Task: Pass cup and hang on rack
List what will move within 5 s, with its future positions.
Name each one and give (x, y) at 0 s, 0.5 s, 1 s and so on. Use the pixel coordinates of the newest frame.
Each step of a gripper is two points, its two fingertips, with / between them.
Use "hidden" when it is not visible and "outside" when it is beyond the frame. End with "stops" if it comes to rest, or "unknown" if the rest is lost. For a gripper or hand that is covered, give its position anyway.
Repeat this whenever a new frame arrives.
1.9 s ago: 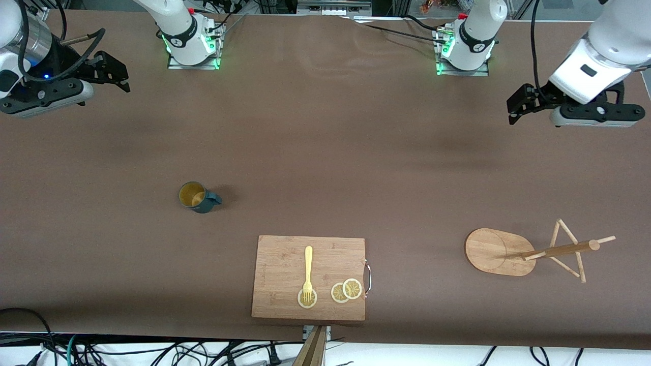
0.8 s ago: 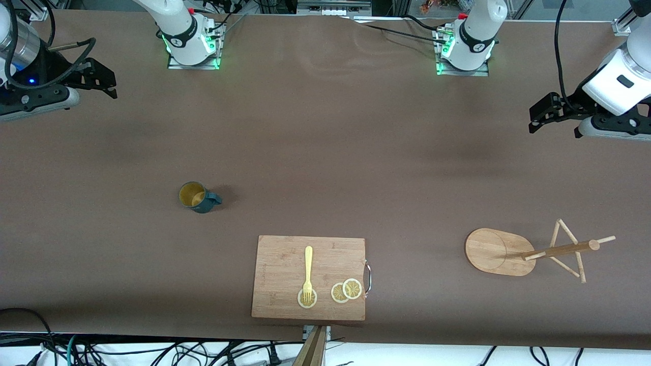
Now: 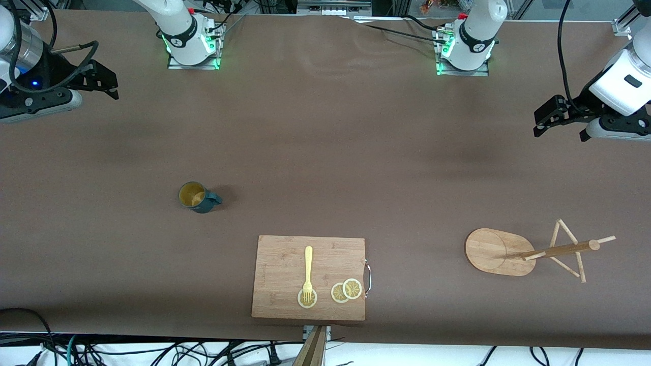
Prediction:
teal cup with yellow interior: (198, 197) (198, 197) (198, 197) (198, 197) (198, 197) (203, 198) (211, 198) (260, 184) (324, 163) (376, 146) (379, 142)
robot's right gripper: (72, 106)/(115, 96) (77, 110)/(119, 100) (122, 156)/(157, 147) (154, 183)/(184, 177) (163, 191)/(190, 185) (175, 195)/(191, 193) (189, 198)/(190, 197) (244, 183)/(245, 183) (321, 158)/(322, 159) (365, 138)/(366, 138) (367, 133)/(370, 133)

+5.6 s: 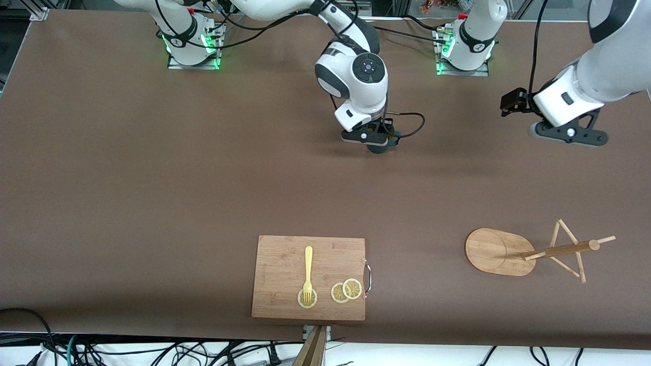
teal cup with yellow interior: (382, 137) (382, 137) (382, 137) (382, 137) (382, 137) (385, 140) (390, 146) (395, 152) (418, 152) (470, 140) (511, 149)
robot's left gripper: (505, 113)/(543, 119) (485, 111)/(515, 126) (464, 117)/(478, 144) (438, 115)/(438, 144) (415, 121)/(413, 147) (397, 124)/(396, 148) (392, 130)/(392, 139) (400, 142)/(400, 148) (425, 146)/(425, 152) (487, 131)/(486, 137) (528, 134)/(525, 138)
robot's right gripper: (358, 133)/(377, 135) (316, 134)/(347, 138) (241, 133)/(278, 132) (142, 109)/(179, 107) (114, 110)/(152, 107) (98, 112)/(138, 109) (91, 113)/(131, 110) (89, 114)/(129, 110) (78, 115)/(119, 112) stops

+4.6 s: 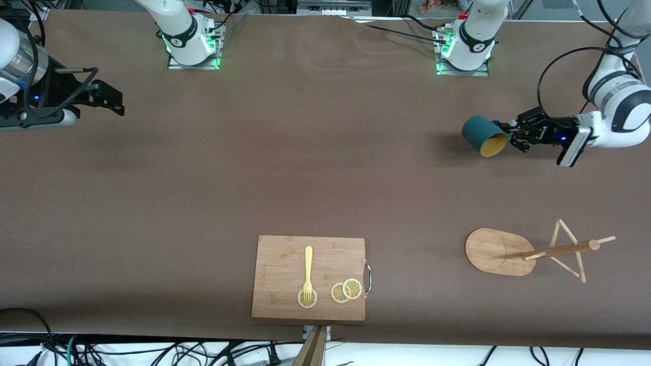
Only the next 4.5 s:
teal cup with yellow interior: (485, 136) (520, 153) (540, 185) (552, 211) (559, 224) (557, 226) stops
robot's left gripper: (499, 127)/(497, 133) (538, 142)/(534, 146) (564, 177)/(558, 178) (568, 199)/(562, 200) (575, 216)/(568, 217) (590, 211)/(572, 214) (616, 173)/(609, 181) (599, 135)/(626, 151) (533, 144)/(573, 153) (534, 150)/(577, 156)

